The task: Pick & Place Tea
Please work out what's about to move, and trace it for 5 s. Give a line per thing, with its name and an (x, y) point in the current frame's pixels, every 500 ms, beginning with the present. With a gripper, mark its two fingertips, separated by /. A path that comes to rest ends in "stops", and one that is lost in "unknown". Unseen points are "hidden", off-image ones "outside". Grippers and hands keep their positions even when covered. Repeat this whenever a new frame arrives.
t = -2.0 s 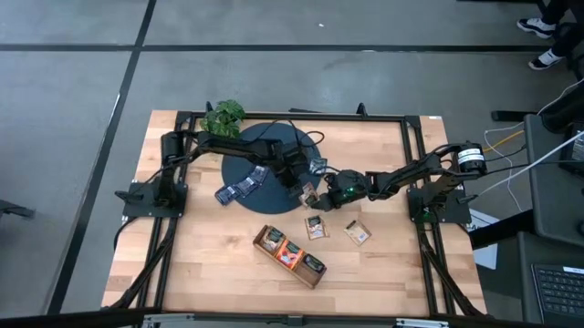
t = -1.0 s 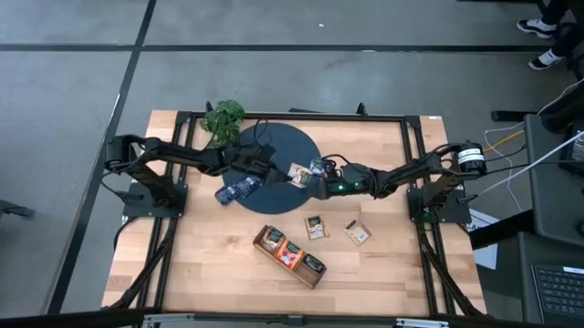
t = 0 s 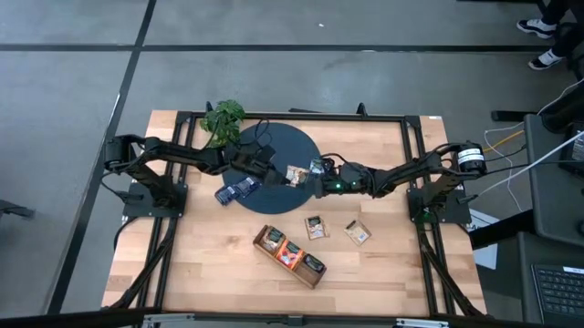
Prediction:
beige tea packet: (297, 177) (296, 193) (295, 197) (290, 201) (291, 204) (290, 203) (290, 201) (289, 201) (286, 205) (282, 211) (278, 220)
robot's left gripper: (290, 183)/(291, 183) (287, 182)/(287, 183) (296, 182)/(296, 183) (300, 192)/(299, 192) (295, 198)/(295, 198) (296, 190)/(295, 191) (295, 191)/(293, 193) (296, 193)/(294, 194) (293, 196)/(293, 196) (287, 198)/(287, 198) (280, 214)/(280, 214)
robot's right gripper: (297, 185)/(297, 185) (299, 201)/(299, 201) (299, 206)/(299, 206) (296, 210)/(296, 210) (296, 211)/(296, 211) (296, 211)/(296, 211) (296, 211)/(296, 211) (296, 209)/(296, 209) (295, 208)/(295, 208) (293, 206)/(294, 205) (291, 204)/(291, 203)

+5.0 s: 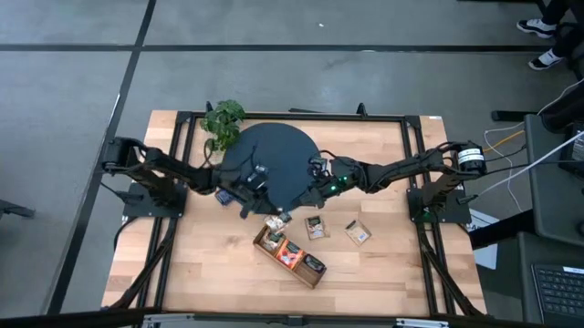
beige tea packet: (278, 220) (278, 231) (275, 229) (276, 235) (276, 237) (273, 240) stops
robot's left gripper: (280, 214)/(280, 214) (281, 226)/(281, 226) (274, 223)/(274, 224) (279, 228)/(279, 228) (278, 230)/(278, 230) (277, 230)/(277, 232) (279, 225)/(279, 228) (285, 215)/(285, 217) (291, 208)/(291, 209) (288, 201)/(288, 201) (287, 202)/(287, 202)
robot's right gripper: (291, 204)/(291, 203) (288, 197)/(288, 196) (288, 197)/(288, 196) (288, 196)/(288, 195) (288, 196)/(288, 195) (288, 196)/(288, 195) (289, 200)/(289, 199) (307, 195)/(309, 193) (318, 218)/(320, 217) (318, 231)/(318, 231) (323, 238)/(323, 238)

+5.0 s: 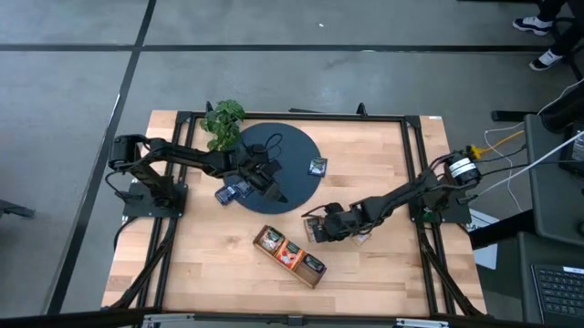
beige tea packet: (315, 229) (314, 229) (313, 230) (312, 229) (312, 229) (312, 229) (312, 229) (311, 229) (304, 221) (292, 218) (281, 215)
robot's left gripper: (287, 202)/(287, 202) (287, 203)/(288, 203) (290, 215)/(291, 218) (300, 221)/(301, 225) (298, 224)/(299, 228) (302, 223)/(303, 228) (304, 224)/(304, 225) (303, 223)/(303, 223) (298, 216)/(298, 216) (295, 205)/(295, 205) (273, 207)/(273, 207)
robot's right gripper: (323, 238)/(323, 238) (324, 237)/(324, 237) (323, 236)/(323, 236) (322, 236)/(322, 235) (321, 235)/(322, 235) (321, 235)/(321, 235) (320, 234)/(321, 234) (320, 235)/(321, 235) (334, 225)/(336, 224) stops

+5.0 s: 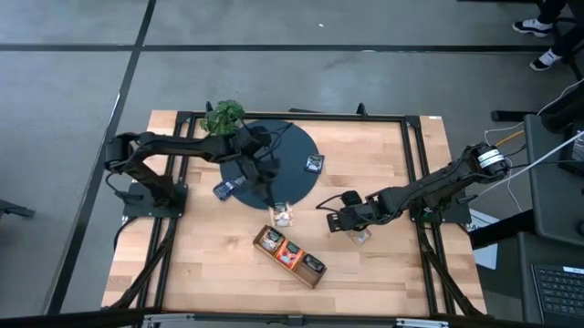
beige tea packet: (281, 215) (265, 235) (263, 238) (266, 237) (268, 236) stops
robot's left gripper: (273, 207)/(273, 207) (258, 225)/(258, 225) (257, 228)/(257, 228) (260, 226)/(260, 226) (267, 225)/(267, 225) (267, 229)/(267, 229) (267, 230)/(266, 230) (269, 228)/(265, 231) (274, 221)/(270, 225) (297, 208)/(295, 212) (294, 209)/(292, 213)
robot's right gripper: (336, 225)/(337, 225) (334, 225)/(336, 225) (333, 225)/(335, 225) (333, 223)/(334, 223) (333, 223)/(335, 223) (333, 223)/(335, 223) (333, 223)/(334, 223) (333, 223)/(334, 223) (351, 223)/(353, 222) (365, 233)/(367, 232) (361, 238)/(362, 238)

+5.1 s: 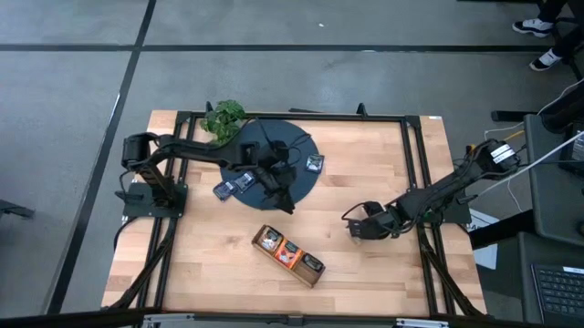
beige tea packet: (358, 232) (325, 215) (321, 214) (318, 213) stops
robot's left gripper: (294, 209)/(292, 213) (296, 202)/(296, 204) (300, 200)/(299, 203) (306, 208)/(306, 208) stops
robot's right gripper: (359, 237)/(360, 237) (328, 220)/(329, 220) (324, 209)/(324, 209) (326, 214)/(328, 214) (329, 220)/(332, 219) (330, 218)/(334, 217) (334, 213)/(338, 213) (333, 214)/(336, 215) (329, 214)/(332, 215) (326, 211)/(330, 213) (328, 212)/(328, 212)

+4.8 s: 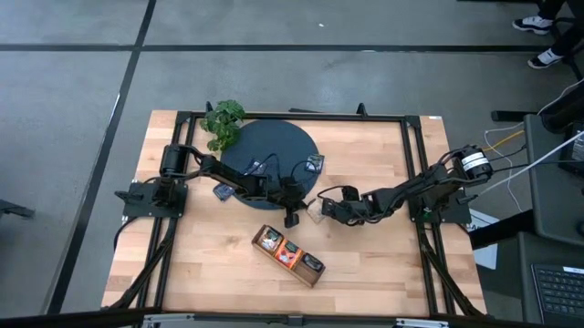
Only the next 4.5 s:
beige tea packet: (318, 210) (317, 210) (311, 207) (314, 195) (322, 180) (315, 163) (311, 156) (310, 155) (309, 157) (309, 162)
robot's left gripper: (304, 211)/(304, 211) (296, 203)/(296, 203) (289, 187)/(289, 187) (285, 184)/(287, 184) (297, 163)/(303, 156) (297, 159)/(304, 151) (303, 154)/(308, 145) (305, 153)/(307, 150) (307, 151)/(307, 151) (305, 164)/(305, 164)
robot's right gripper: (328, 212)/(328, 212) (328, 213)/(329, 214) (322, 210)/(322, 209) (324, 197)/(324, 197) (326, 181)/(326, 181) (322, 168)/(322, 168) (320, 159)/(320, 159) (320, 158)/(320, 158) (315, 169)/(317, 165) (313, 209)/(316, 204)

